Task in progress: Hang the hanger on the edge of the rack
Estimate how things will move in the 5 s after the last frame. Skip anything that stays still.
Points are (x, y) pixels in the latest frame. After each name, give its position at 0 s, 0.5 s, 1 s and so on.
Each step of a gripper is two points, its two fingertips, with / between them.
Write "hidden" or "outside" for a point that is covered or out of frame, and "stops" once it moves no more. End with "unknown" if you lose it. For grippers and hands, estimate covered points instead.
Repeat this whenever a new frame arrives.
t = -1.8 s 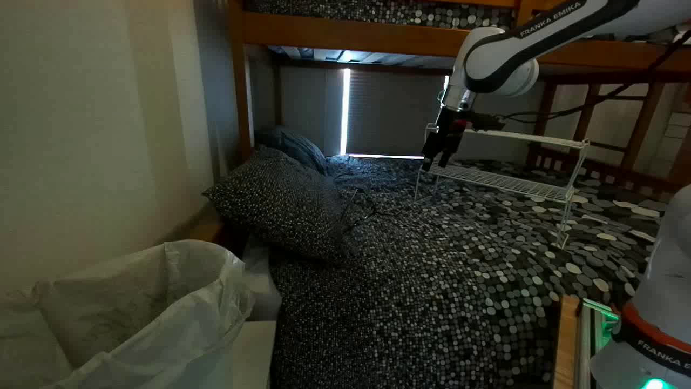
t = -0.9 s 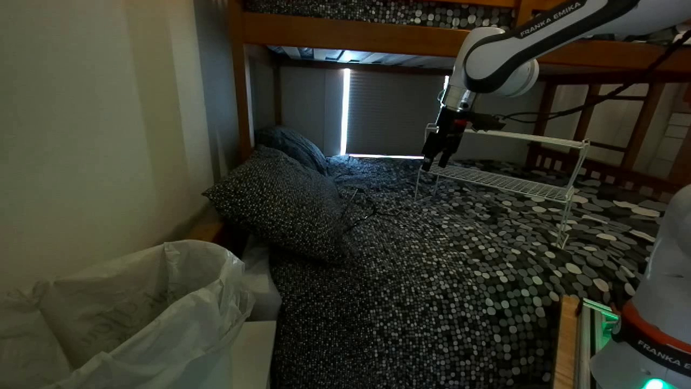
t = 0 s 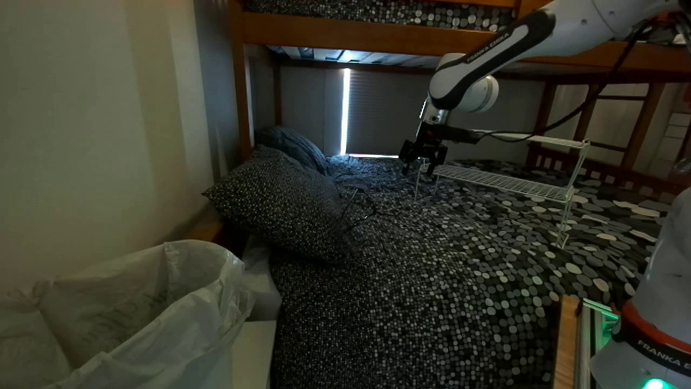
black clothes hanger: (358, 211) (358, 211) (358, 211) (358, 211) (358, 211) (358, 211) (358, 211) (358, 212) (359, 211) (367, 203) (394, 194)
gripper: (427, 176)/(405, 175) (407, 196)/(382, 193) (389, 203)/(366, 197) (389, 202)/(366, 196) (389, 212)/(370, 205) (382, 218)/(367, 209) (377, 221)/(364, 213) (372, 219)/(368, 216) (374, 217)/(372, 216) (386, 202)/(385, 202) (411, 188)/(409, 188)

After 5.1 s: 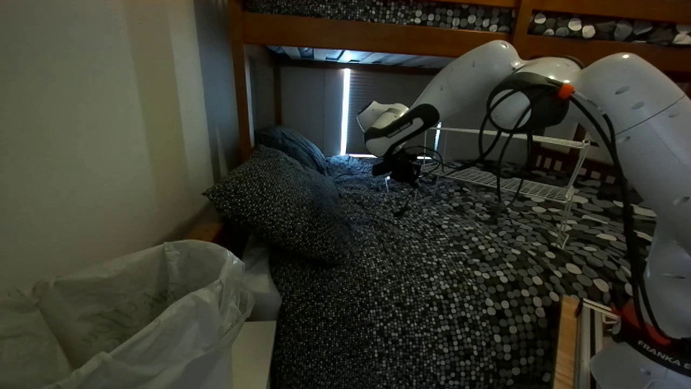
black clothes hanger: (403, 191) (428, 189) (447, 189) (459, 193) (461, 193) (461, 194) (465, 197) (470, 203) (474, 207) (475, 211) (473, 214)
gripper: (418, 185)/(416, 186) (445, 179)/(444, 180) (464, 180)/(462, 182) (476, 184)/(474, 185) (475, 183)/(473, 185) (476, 184)/(474, 185) (482, 188)/(480, 190) (482, 195)/(480, 196) (489, 201)/(487, 202) (492, 205)/(490, 206) (489, 209)/(487, 210)

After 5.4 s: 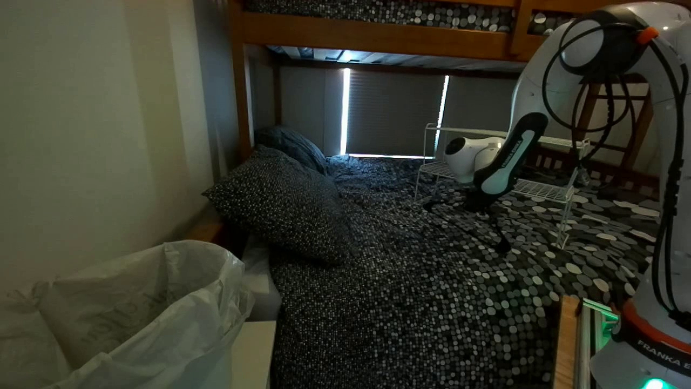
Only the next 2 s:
gripper: (489, 210)/(484, 213) (492, 200)/(476, 210) (493, 190)/(471, 201) (486, 170)/(464, 177) (498, 169)/(481, 176)

